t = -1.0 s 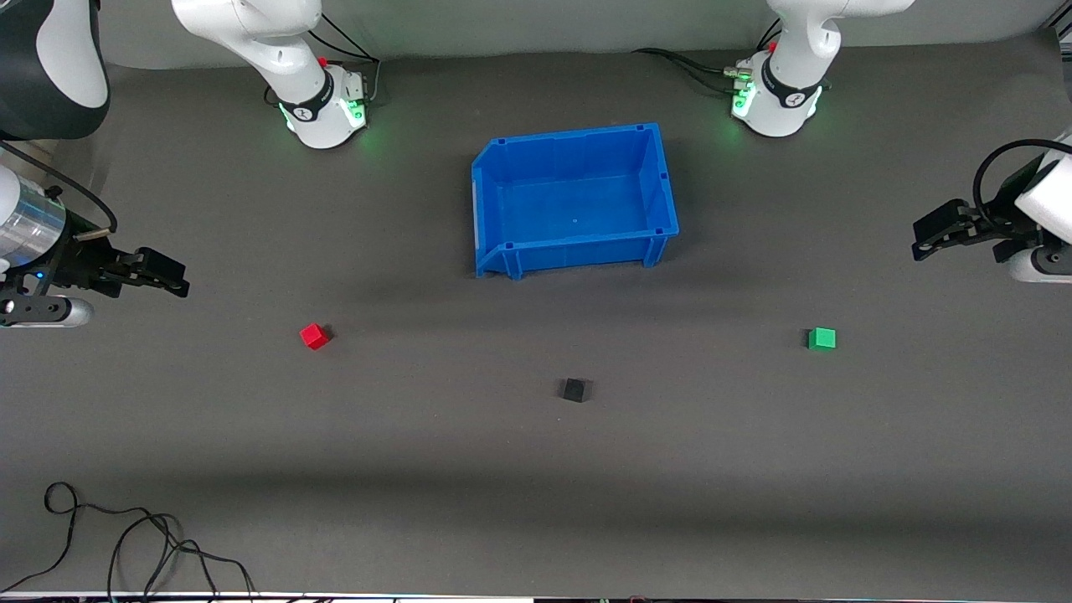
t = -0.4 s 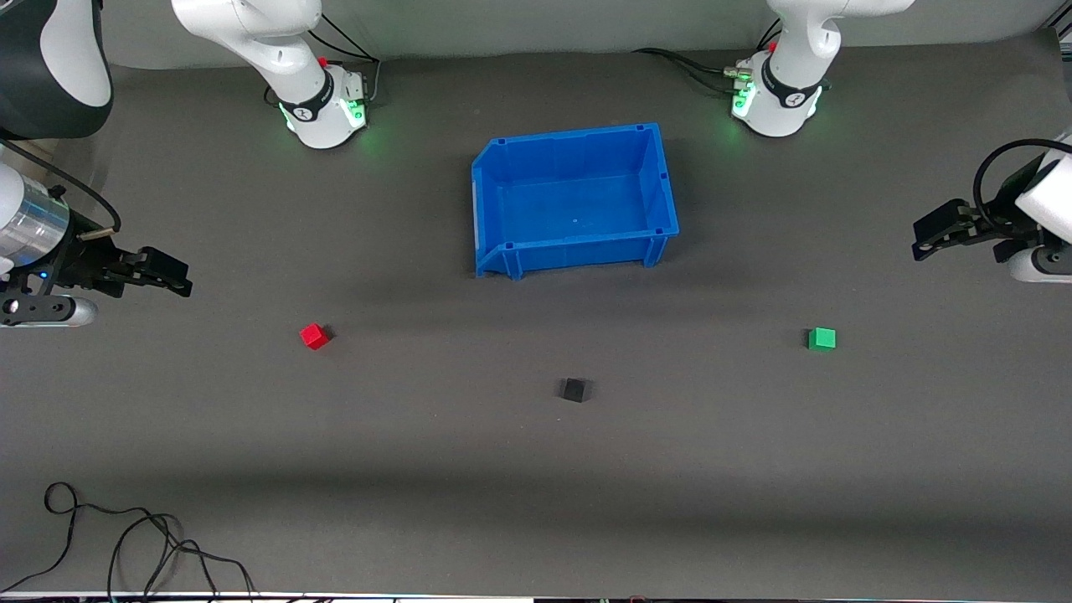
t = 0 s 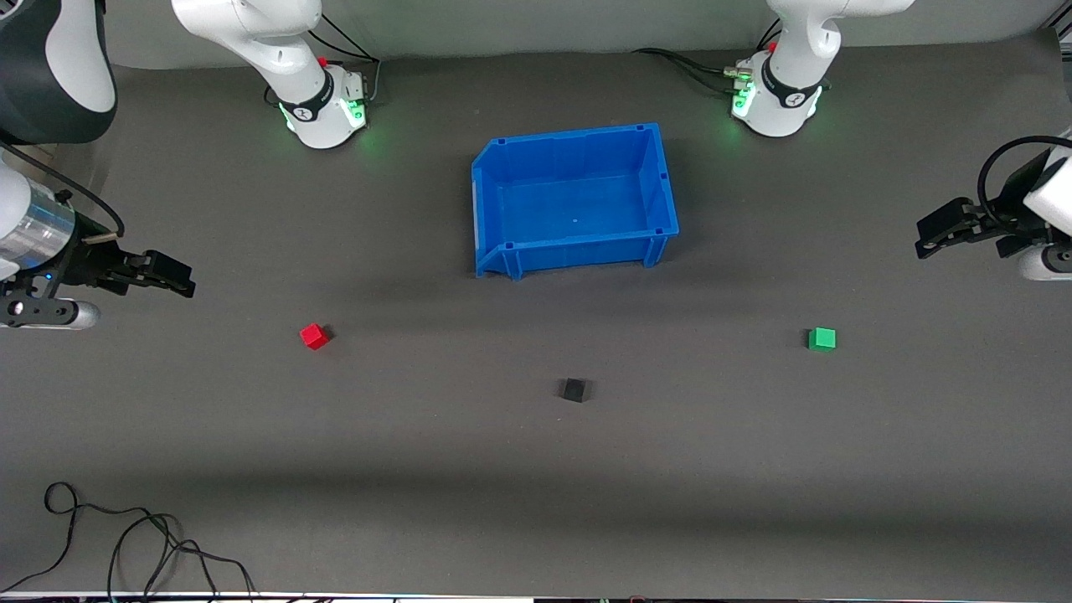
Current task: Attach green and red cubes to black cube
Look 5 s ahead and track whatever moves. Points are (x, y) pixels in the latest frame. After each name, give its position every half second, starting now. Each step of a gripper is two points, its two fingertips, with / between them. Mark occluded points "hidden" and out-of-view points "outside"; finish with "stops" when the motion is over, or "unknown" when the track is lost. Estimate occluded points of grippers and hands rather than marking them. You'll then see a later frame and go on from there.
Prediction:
red cube: (315, 337) (315, 337) (315, 337) (315, 337) (315, 337) (315, 337) (315, 337) (314, 339) (350, 350) (444, 373) (513, 403)
green cube: (821, 338) (821, 338) (821, 338) (821, 338) (821, 338) (821, 338) (821, 338) (821, 338) (821, 341) (813, 355) (778, 381)
robot's left gripper: (922, 252)/(996, 250) (933, 263)/(979, 221) (965, 266)/(968, 205) (935, 296)/(924, 239) (883, 324)/(875, 274) (852, 350)/(847, 305) (836, 357)/(834, 314) (829, 360)/(828, 318) (824, 352)/(823, 334) (830, 367)/(828, 349) (781, 392)/(779, 373)
robot's right gripper: (131, 289)/(191, 291) (169, 301)/(221, 311) (204, 304)/(241, 331) (248, 311)/(266, 351) (261, 305)/(273, 347) (284, 309)/(303, 345) (293, 320)/(313, 354) (306, 333)/(314, 347) (331, 348)/(336, 365) (458, 369)/(456, 389) (513, 396)/(510, 416)

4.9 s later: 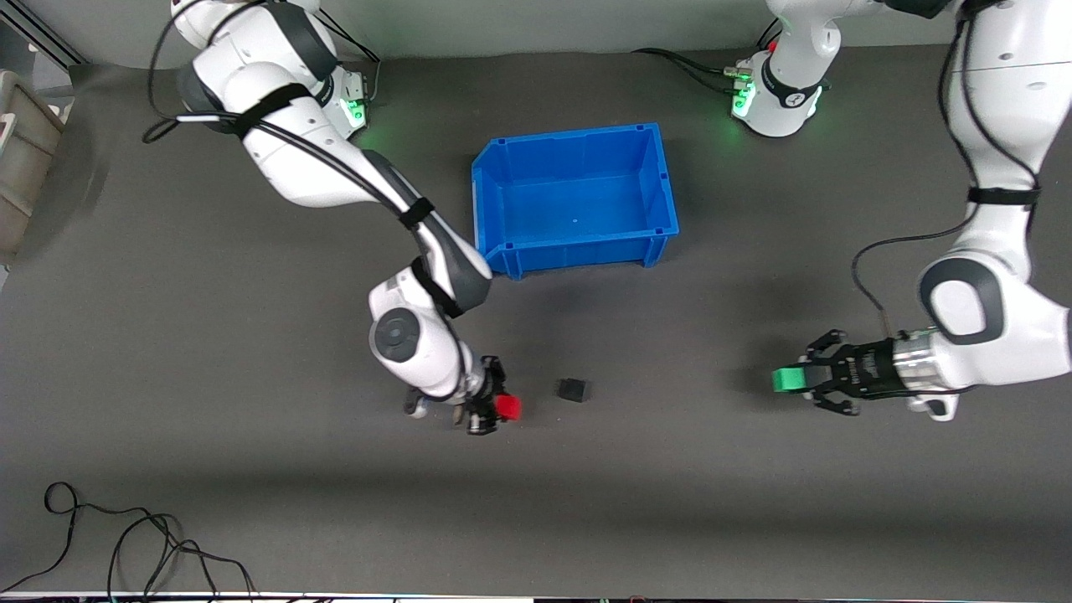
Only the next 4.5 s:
red cube: (507, 407) (554, 375) (556, 383) (558, 389) (558, 390) (558, 392) (557, 398) stops
green cube: (789, 380) (696, 389) (665, 398) (636, 405) (617, 405) (602, 405) stops
robot's left gripper: (791, 391)/(788, 371) (696, 400)/(696, 380) (657, 411)/(656, 393) (637, 416)/(635, 398) (620, 417)/(617, 398) (603, 416)/(599, 399) (597, 423)/(591, 390) (653, 419)/(655, 370) (765, 381)/(798, 341) (860, 326)/(918, 310)
robot's right gripper: (506, 399)/(502, 419) (551, 369)/(550, 388) (554, 375)/(553, 393) (555, 384)/(553, 402) (547, 377)/(545, 413) (479, 373)/(481, 422) (391, 363)/(400, 415) (321, 352)/(345, 401) (232, 308)/(276, 343) (110, 267)/(176, 273)

